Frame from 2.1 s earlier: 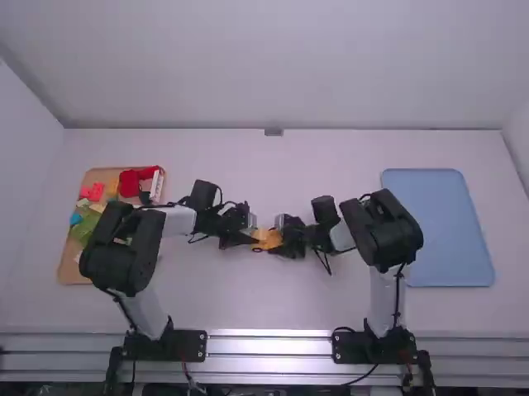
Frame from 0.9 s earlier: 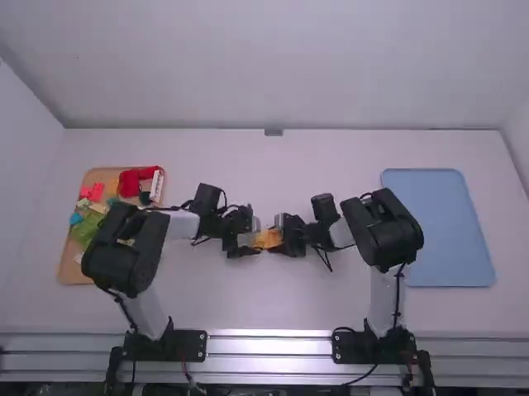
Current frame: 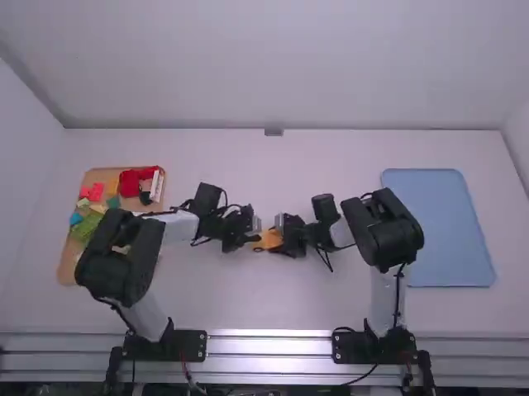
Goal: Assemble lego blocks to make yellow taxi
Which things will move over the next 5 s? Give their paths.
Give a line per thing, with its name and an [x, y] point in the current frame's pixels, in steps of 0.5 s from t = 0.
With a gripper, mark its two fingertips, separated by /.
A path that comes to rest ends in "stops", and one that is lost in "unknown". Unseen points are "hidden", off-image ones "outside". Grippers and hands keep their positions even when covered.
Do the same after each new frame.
robot's left gripper: [260, 239]/[260, 239] [261, 237]/[261, 237] [263, 232]/[263, 232] [231, 177]/[247, 205] [193, 183]/[220, 191] [147, 193]/[182, 185] [108, 217]/[145, 197] [53, 233]/[88, 200] [23, 248]/[49, 210] [69, 180]/[98, 155] [82, 192]/[103, 176]
robot's right gripper: [269, 248]/[270, 231] [270, 246]/[271, 229] [270, 245]/[271, 229] [272, 243]/[277, 215] [283, 226]/[291, 194] [274, 179]/[275, 144] [251, 177]/[252, 143] [252, 173]/[255, 139] [254, 170]/[257, 135] stops

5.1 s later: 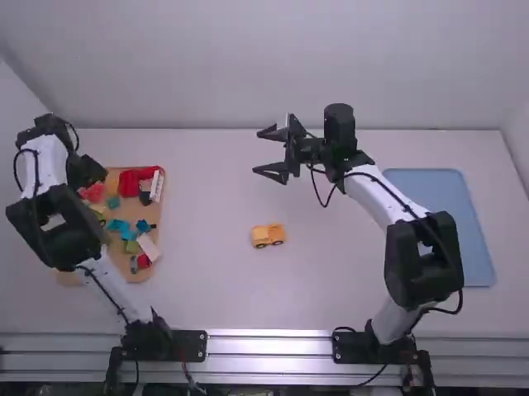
small yellow lego block: [98, 209] [98, 209] hidden hidden hidden hidden hidden [249, 177] [257, 173] [265, 170] [263, 173]
robot's left gripper: [83, 198]/[100, 183] [90, 208]/[101, 197] [99, 213]/[106, 206] [102, 214]/[108, 209] [97, 208]/[101, 204] [164, 154]/[171, 154] [223, 180]/[228, 184] [250, 175]/[255, 179] [252, 171]/[259, 176] [238, 160]/[260, 179] [260, 168]/[265, 193]
robot's right gripper: [254, 168]/[258, 135] [254, 169]/[258, 136] [254, 169]/[258, 136] [254, 169]/[258, 136] [253, 162]/[262, 132] [248, 155]/[263, 132] [243, 175]/[253, 150] [242, 176]/[253, 160] [246, 169]/[250, 163] [259, 169]/[262, 163] [258, 174]/[256, 166]

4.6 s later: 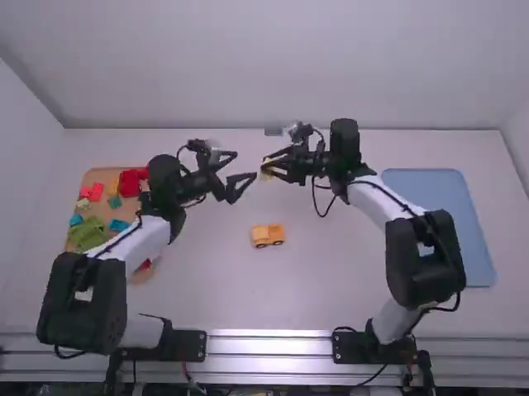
small yellow lego block: [267, 169] [262, 174] [260, 174] [260, 168] [260, 163] [260, 163] [264, 158] [290, 177] [309, 211] [311, 224] [310, 224]
robot's left gripper: [238, 153]/[256, 175] [261, 170]/[264, 193] [263, 174]/[264, 187] [263, 171]/[264, 179] [262, 163]/[264, 172] [263, 166]/[264, 174] [262, 159]/[265, 184] [254, 166]/[264, 187] [248, 163]/[263, 182] [245, 166]/[262, 184] [244, 165]/[261, 184]
robot's right gripper: [262, 167]/[263, 161] [258, 176]/[256, 167] [257, 176]/[256, 168] [257, 174]/[254, 158] [260, 166]/[258, 156] [259, 167]/[257, 156] [256, 167]/[254, 159] [297, 153]/[304, 150] [308, 213]/[316, 212] [314, 218]/[322, 221] [313, 222]/[317, 230]

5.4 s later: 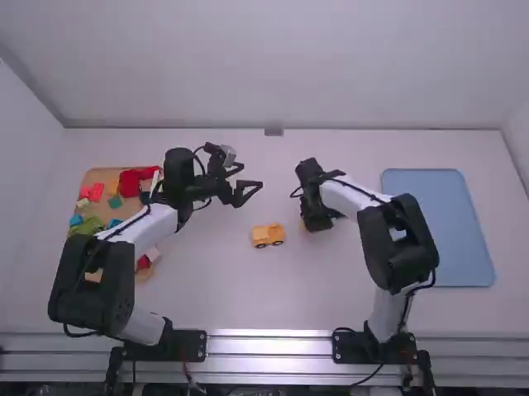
robot's left gripper: [244, 165]/[261, 184] [244, 165]/[261, 184] [244, 165]/[261, 184] [237, 171]/[258, 186] [241, 179]/[259, 196] [252, 189]/[260, 217] [253, 190]/[260, 219] [253, 190]/[260, 219] [253, 190]/[260, 219] stops
robot's right gripper: [311, 218]/[313, 226] [309, 214]/[315, 242] [305, 192]/[317, 221] [312, 153]/[338, 176] [288, 179]/[310, 166] [299, 210]/[297, 180] [303, 225]/[294, 193] [309, 237]/[307, 206] [304, 237]/[303, 206] [308, 241]/[307, 216] [306, 237]/[305, 225]

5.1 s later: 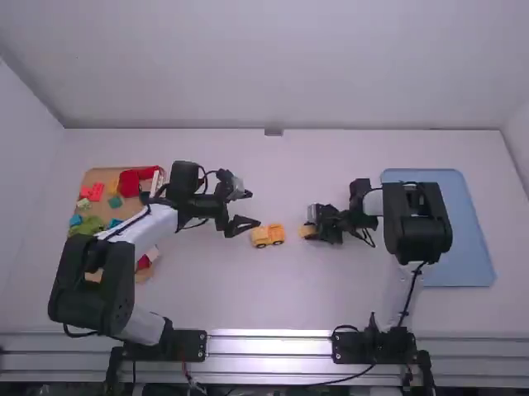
small yellow lego block: [308, 231] [304, 230] [291, 224] [287, 221] [280, 218] [277, 227] [277, 233] stops
robot's left gripper: [252, 195]/[259, 223] [266, 216]/[268, 250] [261, 222]/[270, 251] [266, 229]/[269, 245] [269, 232]/[270, 249] stops
robot's right gripper: [306, 236]/[305, 226] [303, 235]/[303, 228] [293, 230]/[290, 222] [289, 225]/[287, 217] [279, 227]/[278, 220] [278, 232]/[278, 224] [279, 238]/[279, 229] [280, 242]/[279, 233] [276, 237]/[276, 228] [278, 239]/[278, 231] [279, 242]/[279, 234]

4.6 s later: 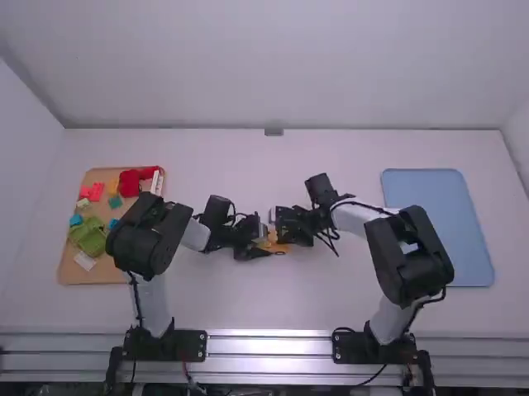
robot's right gripper: [278, 240]/[278, 231] [279, 241]/[279, 232] [278, 242]/[278, 233] [280, 244]/[279, 235] [280, 244]/[279, 235] [279, 244]/[279, 236] [279, 245]/[279, 231] [287, 231]/[287, 231] [277, 243]/[277, 243] [277, 238]/[277, 238] [280, 236]/[280, 236]

